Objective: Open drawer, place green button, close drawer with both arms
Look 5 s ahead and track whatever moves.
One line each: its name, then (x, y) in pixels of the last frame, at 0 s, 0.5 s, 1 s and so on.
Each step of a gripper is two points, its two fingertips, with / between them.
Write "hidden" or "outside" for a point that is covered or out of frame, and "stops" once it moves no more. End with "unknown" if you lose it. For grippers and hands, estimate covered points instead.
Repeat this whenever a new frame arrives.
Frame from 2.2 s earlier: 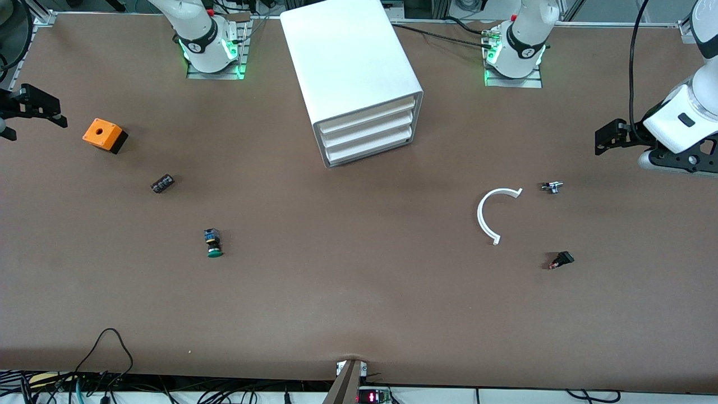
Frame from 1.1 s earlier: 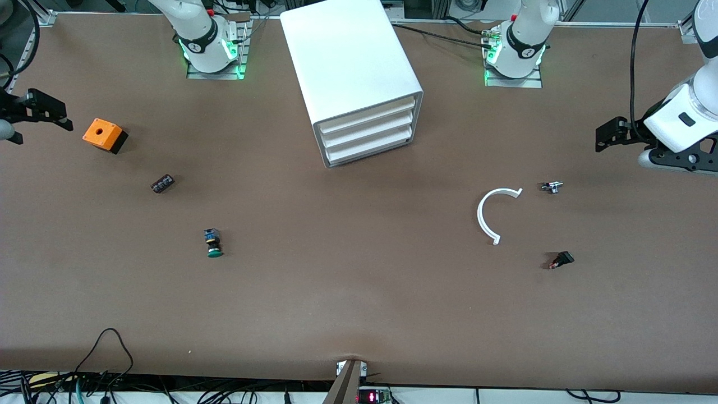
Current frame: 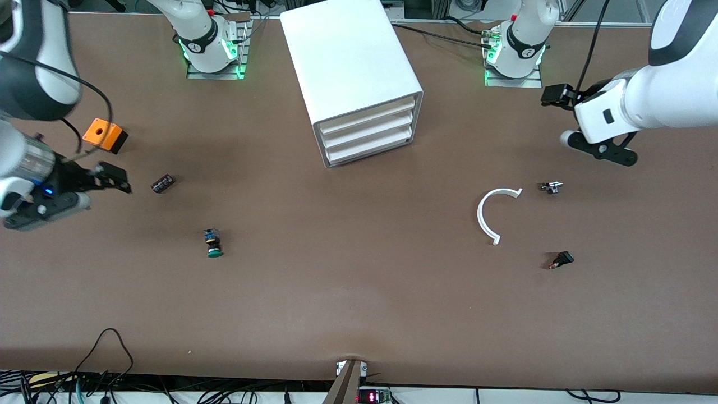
white drawer: (360, 118) (360, 118) (360, 118) (360, 118) (360, 118) (360, 118) (361, 119) (363, 125) (369, 143) (373, 156) (376, 162)
robot's left gripper: (544, 101)/(583, 115) (495, 113)/(517, 134) (445, 149)/(454, 171) (403, 144)/(408, 164) (397, 140)/(399, 156) (382, 132)/(384, 144) (381, 137)/(382, 139) (383, 147)/(383, 149) (390, 168)/(390, 170) (397, 184)/(398, 186) (406, 184)/(411, 198)
robot's right gripper: (90, 205)/(128, 191) (129, 225)/(162, 212) (155, 232)/(186, 219) (180, 236)/(209, 227) (189, 236)/(218, 227) (192, 238)/(220, 229) (195, 239)/(219, 232) (201, 238)/(215, 234) (204, 238)/(213, 234) (198, 245)/(208, 242) (188, 256)/(199, 251)

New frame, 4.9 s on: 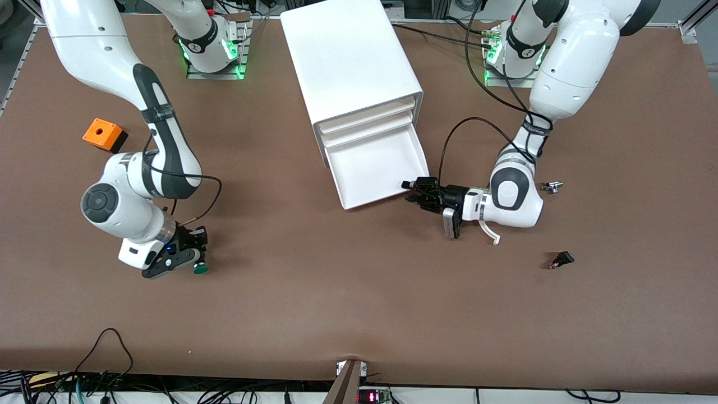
green push button: (199, 258) (236, 246) (273, 234) (310, 222) (329, 210) (347, 198) (362, 189) hidden hidden hidden hidden
robot's left gripper: (401, 185)/(404, 196) (421, 179)/(433, 197) (460, 180)/(481, 199) (511, 182)/(543, 202) (552, 158)/(595, 174) (589, 162)/(637, 173) (609, 150)/(656, 153) (602, 145)/(648, 148) (603, 143)/(649, 145) (602, 140)/(647, 142) (603, 135)/(648, 137)
robot's right gripper: (191, 253)/(202, 248) (197, 260)/(208, 253) (236, 251)/(245, 242) (291, 228)/(297, 217) (311, 218)/(313, 207) (337, 205)/(337, 194) (353, 197)/(351, 187) (366, 185)/(364, 175) (364, 187)/(362, 177) (366, 189)/(363, 176) (369, 196)/(364, 169)

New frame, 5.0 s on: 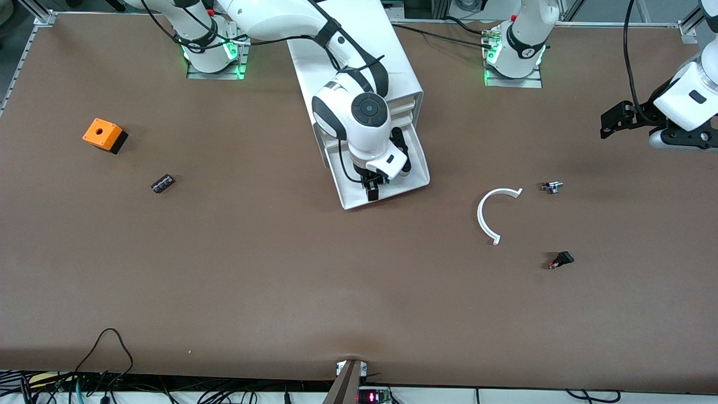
green push button: hidden hidden (375, 180) (375, 180) (375, 180) (375, 180) (375, 180) (375, 179) (373, 176) (369, 166) (365, 148)
white drawer: (376, 162) (376, 162) (376, 162) (376, 162) (376, 162) (376, 162) (376, 162) (376, 161) (374, 158) (370, 149) (366, 132)
robot's left gripper: (603, 135)/(648, 137) (601, 135)/(646, 137) (593, 136)/(639, 135) (527, 164)/(564, 156) (460, 199)/(495, 192) (409, 203)/(441, 199) (390, 208)/(420, 204) (378, 204)/(408, 202) (375, 202)/(404, 200) (371, 190)/(400, 189) (366, 172)/(395, 171)
robot's right gripper: (369, 196)/(364, 169) (363, 206)/(361, 175) (319, 212)/(324, 177) (274, 212)/(295, 176) (163, 207)/(203, 174) (94, 213)/(134, 192) (61, 188)/(103, 175) (27, 149)/(71, 135) (32, 152)/(74, 140) (24, 156)/(69, 144) (19, 155)/(65, 144)

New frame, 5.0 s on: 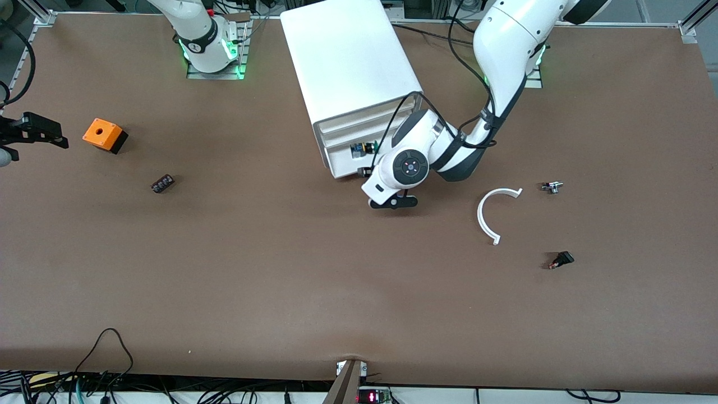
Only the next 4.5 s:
white drawer: (366, 131) (362, 121) stops
robot's left gripper: (366, 172)/(395, 171) (362, 158)/(390, 156) (358, 149)/(387, 147) (356, 145)/(384, 143) (374, 167)/(404, 162) (433, 185)/(467, 187) (527, 185)/(567, 194) (599, 163)/(645, 173) (610, 141)/(657, 147) (604, 140)/(651, 143)

